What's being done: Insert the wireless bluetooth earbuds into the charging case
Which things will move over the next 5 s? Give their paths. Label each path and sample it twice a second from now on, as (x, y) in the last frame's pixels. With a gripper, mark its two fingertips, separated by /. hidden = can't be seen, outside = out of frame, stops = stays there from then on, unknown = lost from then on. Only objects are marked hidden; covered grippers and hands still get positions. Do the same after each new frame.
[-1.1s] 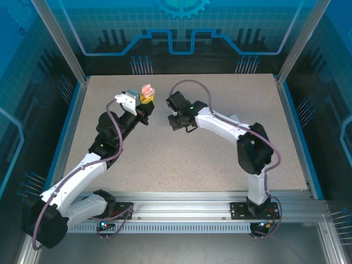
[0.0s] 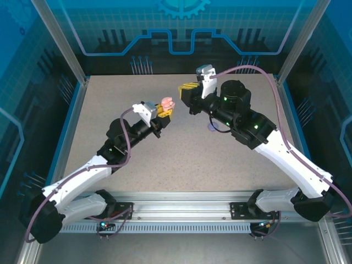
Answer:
pink charging case: (168, 104) (170, 100) (171, 98) (171, 98) (171, 98) (172, 98) (173, 98) (174, 101) (178, 106) (180, 109) (183, 121)
robot's left gripper: (168, 107)/(171, 110) (172, 102)/(175, 105) (172, 100)/(175, 103) (172, 101)/(175, 103) (172, 101)/(175, 104) (173, 101)/(176, 104) (173, 101)/(176, 103) (175, 103)/(178, 106) (177, 106)/(180, 109) (179, 109)/(181, 111) (181, 126)/(184, 127)
robot's right gripper: (182, 88)/(184, 86) (175, 94)/(176, 93) (170, 96)/(172, 95) (171, 94)/(173, 93) (170, 95)/(172, 94) (168, 97)/(174, 93) (172, 86)/(184, 79) (176, 76)/(180, 76) (174, 92)/(176, 91) (194, 90)/(202, 90) (213, 119)/(224, 121)

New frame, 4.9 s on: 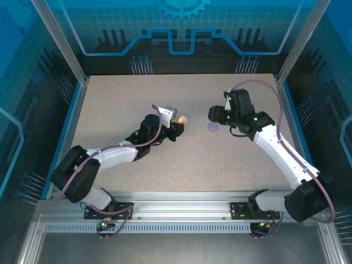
pink charging case: (183, 120) (187, 127) (186, 128) stops
robot's left gripper: (181, 123)/(184, 124) (186, 129)/(189, 129) (184, 132)/(187, 132) (171, 130)/(186, 129) (147, 112)/(166, 111) (130, 113)/(150, 117) (119, 128)/(139, 130) (116, 125)/(136, 127) (115, 126)/(134, 127) (117, 122)/(135, 123) (116, 123)/(134, 123)
robot's right gripper: (212, 113)/(222, 114) (218, 130)/(228, 132) (223, 128)/(233, 131) (223, 127)/(236, 131) (224, 127)/(243, 132) (238, 128)/(259, 133) (241, 127)/(262, 131) (240, 124)/(260, 127) (241, 123)/(260, 126) (231, 124)/(249, 123) (229, 123)/(248, 122)

